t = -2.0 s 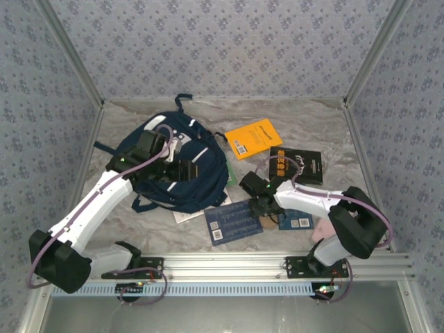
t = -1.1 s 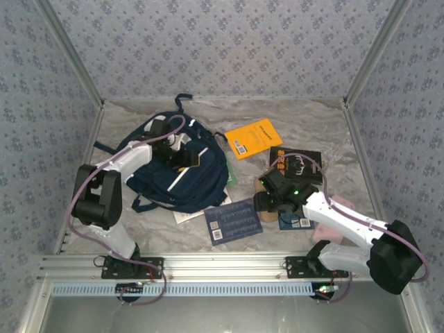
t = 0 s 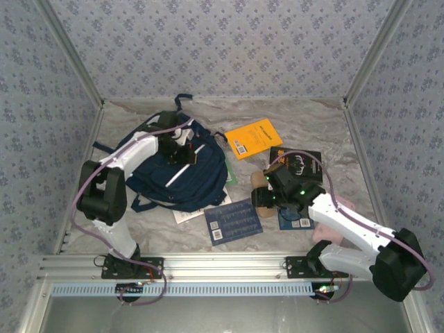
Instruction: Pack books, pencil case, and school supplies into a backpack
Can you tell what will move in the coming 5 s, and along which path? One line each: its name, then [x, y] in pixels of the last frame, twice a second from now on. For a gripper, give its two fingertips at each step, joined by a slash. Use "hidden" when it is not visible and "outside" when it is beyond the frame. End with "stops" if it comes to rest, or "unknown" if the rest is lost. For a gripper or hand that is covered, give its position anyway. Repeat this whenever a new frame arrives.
navy backpack: [172, 161] [175, 161] [182, 161] [188, 159] [185, 158] [182, 158] [174, 161] [163, 162] [152, 161] [142, 161] [142, 170]
brown glasses case: [263, 194] [229, 173] [209, 160] hidden hidden hidden hidden hidden hidden hidden hidden
robot's left gripper: [188, 162]/[188, 162] [164, 130]/[164, 130] [170, 125]/[170, 125] [171, 121]/[171, 121] [165, 120]/[165, 120] [154, 123]/[154, 123] [147, 126]/[147, 126] [126, 126]/[126, 126] [129, 121]/[129, 121] [115, 126]/[115, 126] [125, 145]/[125, 145]
robot's right gripper: [256, 197]/[269, 196] [227, 173]/[238, 174] [188, 158]/[198, 162] [152, 165]/[165, 171] [150, 165]/[168, 171] [157, 164]/[179, 165] [170, 163]/[194, 163] [209, 150]/[230, 150] [207, 154]/[225, 153] [188, 144]/[205, 140] [223, 185]/[238, 182]

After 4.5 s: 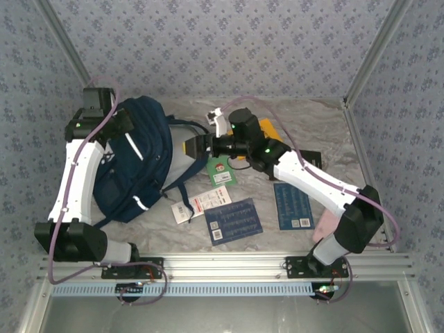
navy backpack: [142, 161] [142, 170] [142, 179] [142, 180] [142, 180] [142, 180] [142, 180] [142, 180] [170, 164] [188, 154] [185, 158]
white book with red print: [201, 205] [201, 205] [201, 205] [202, 200] [203, 194] [203, 191] [204, 192] [204, 193] [234, 189] [258, 182] [266, 170]
robot's left gripper: [116, 125]/[116, 125] [124, 145]/[124, 145] [127, 146]/[127, 146] [129, 146]/[129, 146] [129, 146]/[129, 146] [129, 146]/[129, 146] [135, 146]/[135, 146] [136, 145]/[136, 145] [150, 123]/[150, 123] [158, 124]/[158, 124] [163, 126]/[163, 126]
robot's right gripper: [185, 145]/[201, 141] [223, 183]/[238, 181] [224, 189]/[235, 188] [213, 189]/[219, 189] [206, 189]/[206, 189] [236, 175]/[236, 175] [222, 179]/[228, 181] [217, 186]/[218, 187] [238, 184]/[239, 184] [264, 176]/[265, 175] [270, 162]/[271, 162]

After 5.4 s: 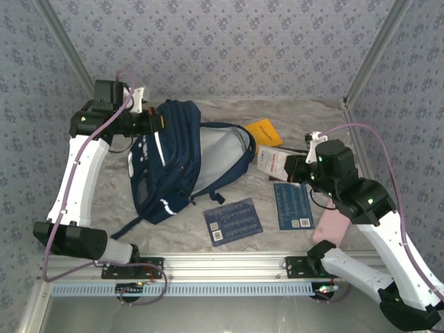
navy backpack: [184, 160] [188, 162] [195, 162] [196, 161] [192, 159] [156, 162] [153, 174] [148, 181] stops
white book with red print: [281, 165] [259, 162] hidden hidden hidden hidden hidden hidden hidden hidden hidden
pink pencil case: [334, 222] [334, 222] [334, 222] [334, 222] [334, 222] [334, 222] [334, 222] [333, 221] [327, 208] [319, 199] [312, 196]
black book with orange title: [296, 165] [296, 165] [296, 165] [296, 165] [296, 165] [296, 165] [296, 165] [296, 165] [296, 160] stops
teal-blue book: [293, 206] [293, 206] [293, 206] [293, 206] [293, 206] [293, 206] [293, 206] [293, 206] [291, 199] [286, 196] [281, 196]
robot's left gripper: [154, 124]/[154, 124] [162, 125]/[162, 125] [167, 124]/[167, 124] [168, 123]/[168, 123] [155, 122]/[155, 122] [130, 126]/[130, 126] [142, 140]/[142, 140] [153, 153]/[153, 153] [154, 152]/[154, 152] [155, 152]/[155, 152] [154, 152]/[162, 151]
robot's right gripper: [288, 159]/[289, 159] [262, 149]/[263, 149] [214, 153]/[215, 153] [177, 144]/[186, 147] [183, 144]/[202, 144] [232, 150]/[260, 151] [322, 188]/[344, 206] [334, 208]/[350, 229] [330, 194]/[347, 214] [309, 182]/[330, 195] [305, 182]/[328, 194]

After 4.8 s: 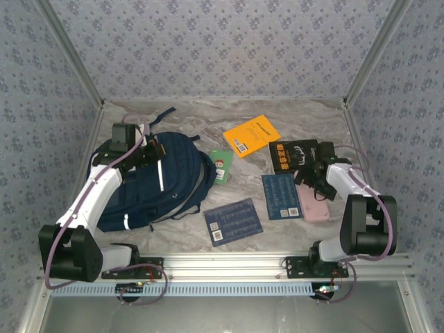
pink pencil case: [312, 196] [311, 196] [314, 195] [316, 195] [319, 194] [318, 194] [318, 194] [294, 185] [270, 176] [248, 168] [238, 163]
robot's left gripper: [156, 152]/[156, 152] [158, 152]/[169, 152] [182, 151]/[194, 154] [185, 154]/[196, 157] [187, 157]/[198, 160] [190, 159]/[200, 162] [189, 159]/[200, 162] [190, 159]/[200, 163] [195, 161]/[206, 165] [206, 146]/[220, 151] [218, 152]/[230, 156]
robot's right gripper: [301, 184]/[324, 194] [303, 182]/[326, 193] [294, 184]/[318, 187] [297, 185]/[321, 188] [313, 177]/[332, 191] [307, 181]/[331, 190] [308, 188]/[332, 199] [308, 191]/[327, 201] [303, 165]/[322, 174] [240, 171]/[259, 166] [226, 178]/[244, 169]

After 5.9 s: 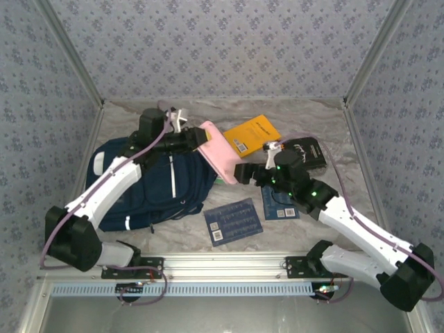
navy backpack: [148, 182] [148, 182] [148, 182] [148, 182] [148, 182] [148, 182] [150, 182] [162, 180] [176, 177] [187, 176] [198, 175]
pink pencil case: [220, 153] [217, 140] [215, 138] [227, 140] [249, 151] [256, 163] [258, 167] [259, 166] [257, 165] [237, 171] [219, 176]
robot's left gripper: [202, 137]/[207, 136] [194, 127]/[197, 124] [193, 127]/[196, 124] [189, 134]/[197, 128] [158, 154]/[173, 152] [162, 167]/[175, 167] [175, 170]/[178, 170] [173, 150]/[173, 150] [172, 150]/[172, 150] [181, 146]/[181, 146] [183, 147]/[183, 147]
robot's right gripper: [237, 167]/[258, 166] [235, 148]/[242, 160] [230, 138]/[230, 145] [235, 138]/[234, 142] [269, 152]/[270, 156] [270, 161]/[271, 165] [272, 165]/[274, 169] [274, 166]/[276, 170] [267, 162]/[270, 165] [245, 177]/[249, 178] [223, 168]/[228, 170]

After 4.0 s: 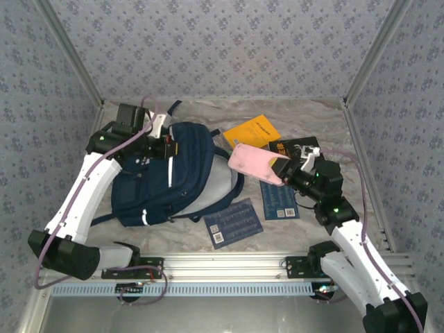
navy backpack: [175, 177] [187, 176] [198, 175] [197, 175] [192, 175] [181, 176] [170, 177] [162, 176] [149, 176] [142, 178] [142, 178]
pink pencil case: [259, 164] [238, 170] [219, 176] hidden hidden hidden hidden hidden hidden hidden hidden
small green book: hidden hidden hidden hidden hidden hidden [221, 166] [221, 166] [221, 166] [221, 166] [233, 174]
robot's left gripper: [169, 149]/[169, 149] [180, 145]/[180, 145] [182, 147]/[182, 147] [183, 147]/[183, 147] [179, 145]/[179, 145] [154, 139]/[154, 139] [146, 143]/[146, 143] [145, 144]/[145, 144] [154, 152]/[154, 152] [155, 151]/[155, 163] [161, 130]/[170, 150]
robot's right gripper: [271, 161]/[274, 164] [246, 176]/[250, 177] [230, 171]/[234, 172] [192, 158]/[198, 161] [177, 158]/[194, 165] [193, 151]/[217, 151] [219, 156]/[241, 154] [229, 166]/[251, 165] [225, 158]/[239, 159] [213, 159]/[220, 160] [223, 168]/[229, 169]

